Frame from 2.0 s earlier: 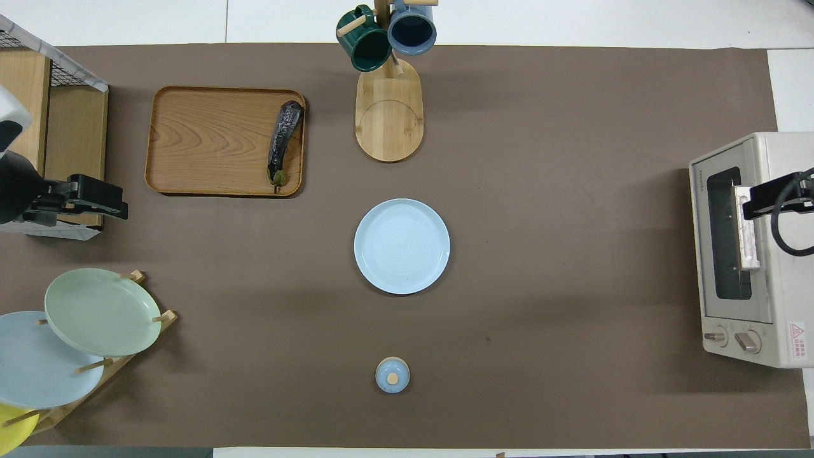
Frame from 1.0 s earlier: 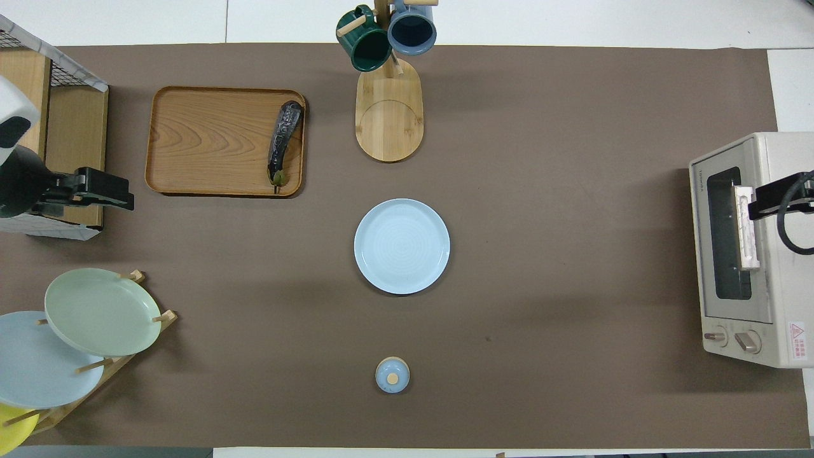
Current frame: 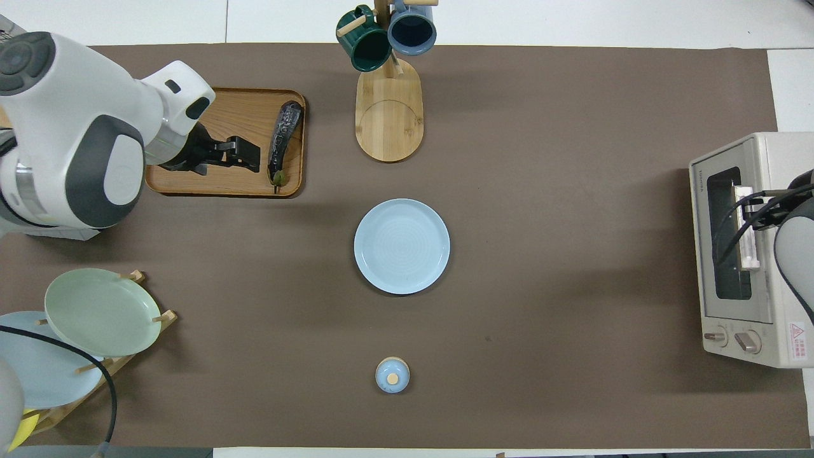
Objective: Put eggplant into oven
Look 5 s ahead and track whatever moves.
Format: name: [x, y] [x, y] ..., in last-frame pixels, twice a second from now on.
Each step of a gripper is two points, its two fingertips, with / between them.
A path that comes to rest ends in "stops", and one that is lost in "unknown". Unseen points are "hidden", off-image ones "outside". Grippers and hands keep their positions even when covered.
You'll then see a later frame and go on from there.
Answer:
dark purple eggplant: [284, 144] [284, 144] [284, 144] [284, 144] [284, 144] [284, 144] [281, 144] [275, 137] [337, 192] [390, 246] [392, 258]
oven door with glass window: [730, 233] [730, 233] [726, 233] [699, 234] [669, 237] [661, 239] stops
robot's left gripper: [250, 164]/[201, 167] [290, 160]/[245, 161] [304, 157]/[262, 158] [307, 159]/[266, 159] [302, 152]/[260, 152] [289, 151]/[259, 150] [284, 154]/[268, 154] [278, 148]/[266, 148] [335, 196]/[321, 197] [403, 263]/[390, 263] [404, 266]/[385, 267]
robot's right gripper: [758, 224]/[757, 224] [742, 218]/[742, 218] [732, 220]/[731, 220] [676, 222]/[675, 222] [622, 225]/[621, 225] [608, 227]/[608, 227] [593, 221]/[592, 221] [597, 215]/[562, 211] [614, 217]/[566, 212] [612, 217]/[564, 213] [605, 210]/[555, 208]

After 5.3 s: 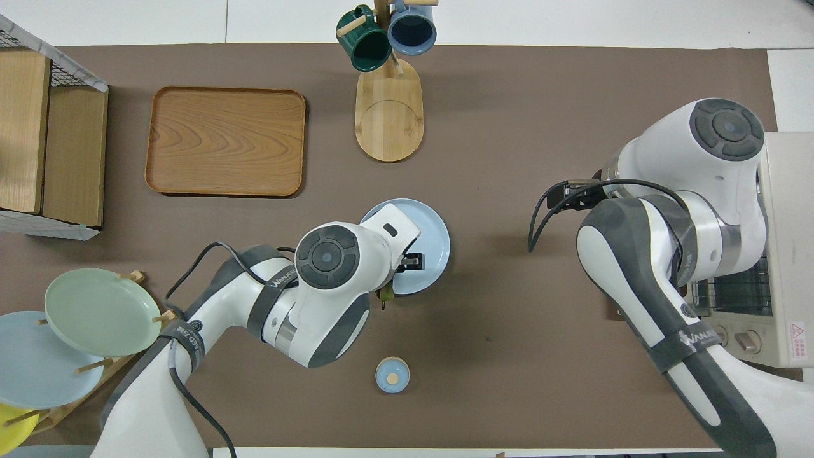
dark purple eggplant: [385, 257] hidden hidden [390, 256] [390, 256] [390, 257] [415, 256] [504, 249] hidden hidden hidden
light blue plate: [402, 246] hidden hidden [402, 246] [402, 246] [404, 248] [434, 250] [523, 247] hidden hidden [729, 246]
robot's left gripper: [408, 259]/[369, 261] [343, 209]/[293, 214] [210, 166]/[156, 173] [157, 194]/[93, 198] [154, 205]/[90, 209] [150, 202]/[85, 206] [144, 202]/[77, 205] stops
robot's right gripper: [605, 209]/[555, 207] [556, 210]/[504, 207] [419, 222]/[368, 217] [365, 249]/[320, 248] [360, 251]/[329, 251] [361, 254]/[340, 255] [378, 255]/[377, 255] [464, 243]/[463, 243] [598, 263]/[597, 263] [672, 258]/[670, 258] [682, 257]/[681, 258]

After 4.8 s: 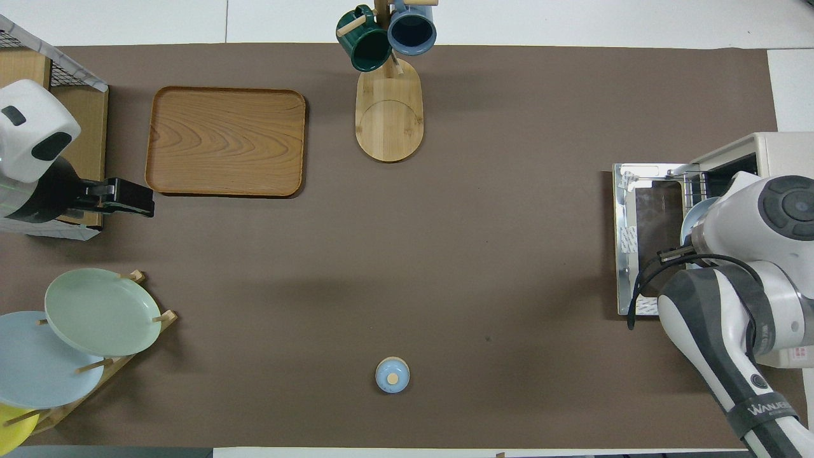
light blue plate: [731, 246] [725, 247] hidden [729, 248] [729, 248] [729, 248] hidden hidden [772, 246] stops
oven door with glass window: [659, 239] [659, 239] [659, 239] [659, 239] [659, 239] [666, 238] [706, 234] [730, 233] stops
robot's right gripper: [682, 256]/[681, 256] [694, 253]/[670, 259] [620, 248]/[617, 248] [598, 251]/[597, 251] [604, 255]/[603, 255] [614, 251]/[614, 251] [706, 244]/[706, 244] [741, 246]/[737, 248] [813, 226]/[752, 234] [805, 224]/[736, 227] outside/[752, 219]

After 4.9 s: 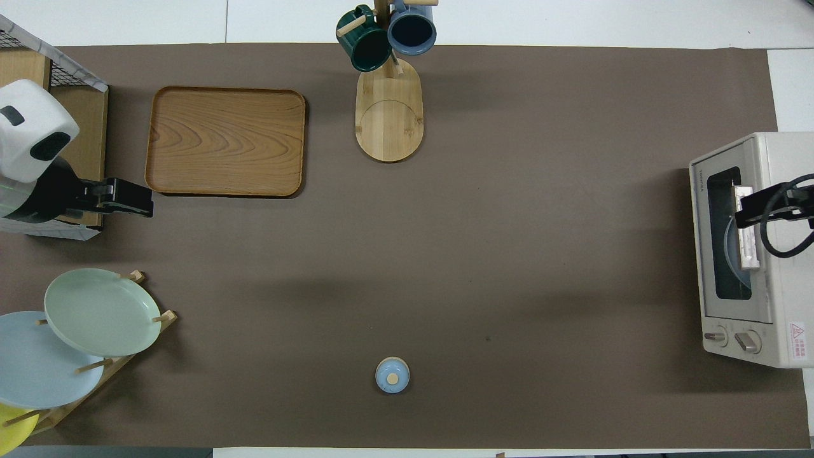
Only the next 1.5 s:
robot's right gripper: [809, 221]/[742, 220] outside/[767, 203] outside/[758, 200] outside/[757, 199]

